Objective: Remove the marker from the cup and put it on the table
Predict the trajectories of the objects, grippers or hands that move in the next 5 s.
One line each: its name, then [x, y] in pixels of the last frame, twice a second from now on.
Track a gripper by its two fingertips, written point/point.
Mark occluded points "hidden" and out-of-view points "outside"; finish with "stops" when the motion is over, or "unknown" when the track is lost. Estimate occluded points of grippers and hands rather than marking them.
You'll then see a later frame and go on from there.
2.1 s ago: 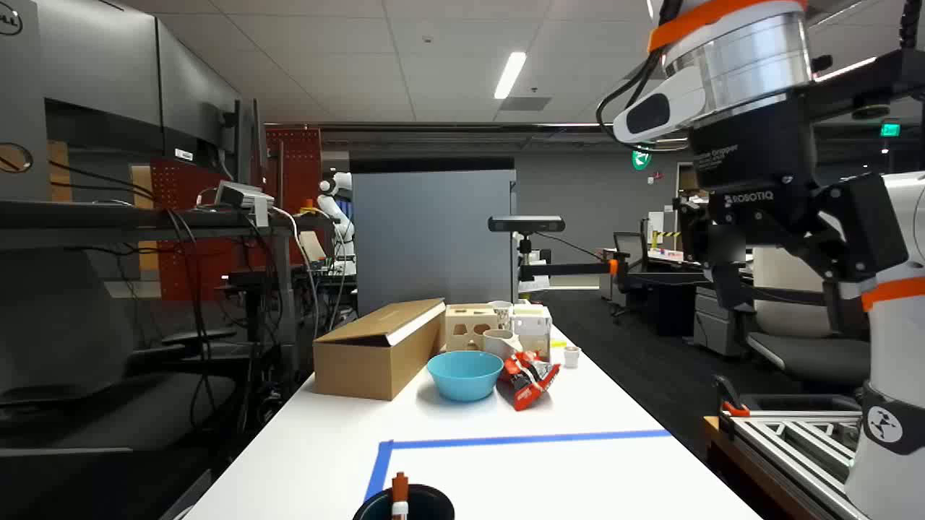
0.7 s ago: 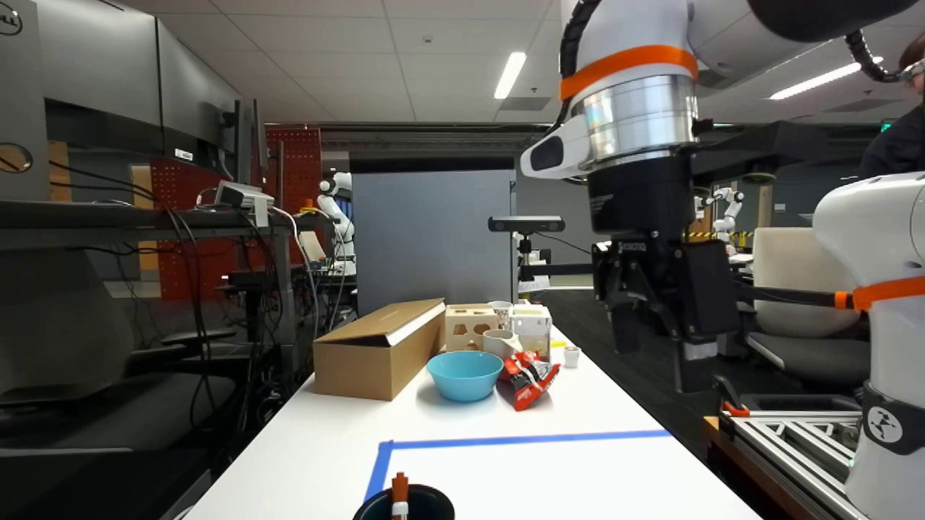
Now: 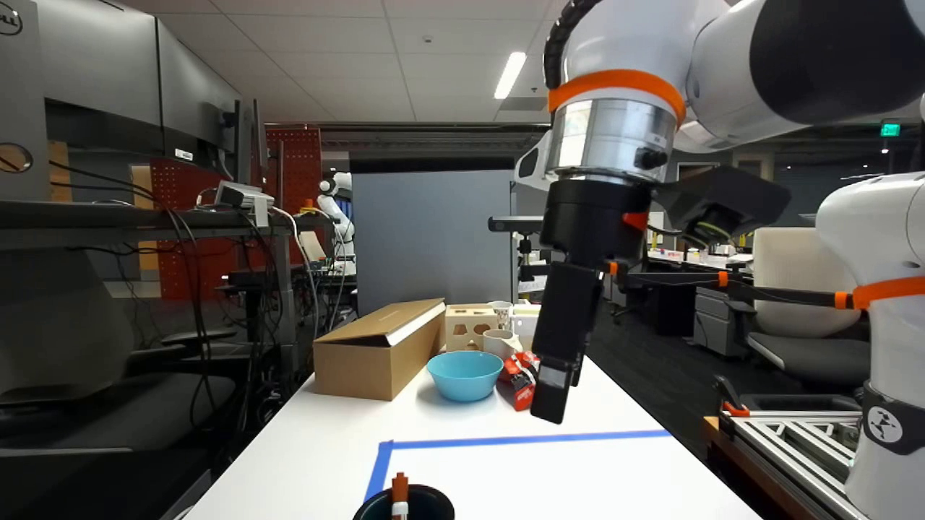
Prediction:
gripper: [563, 384]/[546, 416] [523, 375]/[469, 387] [489, 379]/[418, 381] [471, 407]/[386, 399] [446, 429]/[363, 424] [422, 459]/[338, 460] [406, 481]/[322, 487] [407, 487]/[314, 495] [416, 479]/[326, 486] [424, 487]/[372, 492] [431, 481]/[390, 485]

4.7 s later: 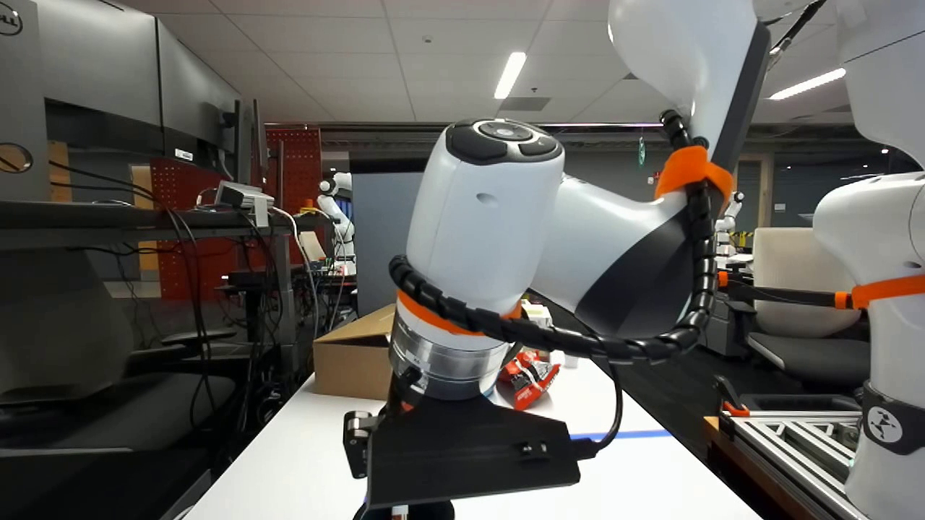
white marker with orange-brown cap: [400, 511] [400, 511] hidden hidden hidden hidden hidden hidden [421, 465] [500, 431] [533, 446]
gripper: [431, 483]/[380, 488] [434, 481]/[393, 485] [437, 489]/[400, 495] [433, 496]/[400, 501] [419, 503]/[383, 510] [412, 518]/outside outside [388, 504]/[370, 508] [414, 438]/[397, 440] [504, 396]/[489, 397] [541, 410]/[528, 412]

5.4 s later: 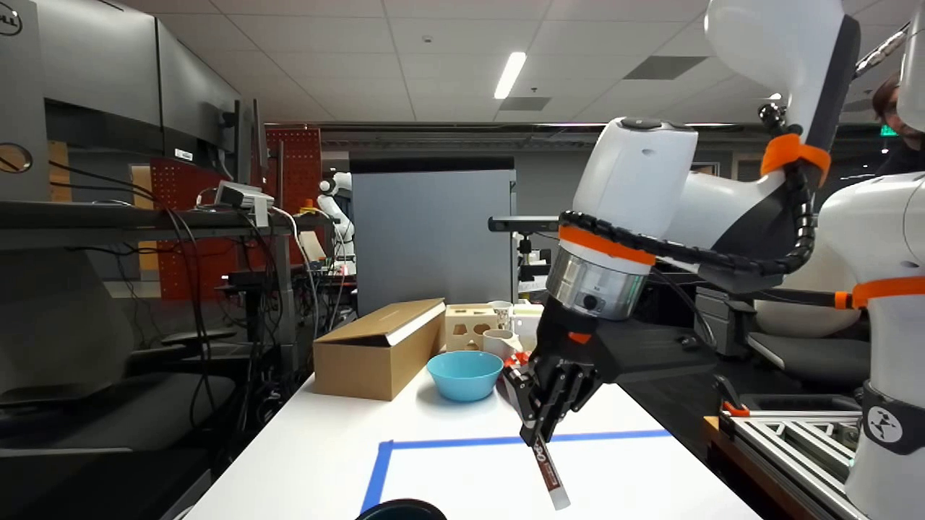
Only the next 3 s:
white marker with orange-brown cap: [546, 468] [542, 488] [538, 507] [530, 507] [522, 503] [514, 500] [513, 500]
gripper: [539, 438]/[527, 441] [542, 473]/[531, 477] [530, 485]/[520, 490] [521, 477]/[503, 487] [526, 469]/[481, 494] [527, 447]/[476, 472] [578, 413]/[530, 441]

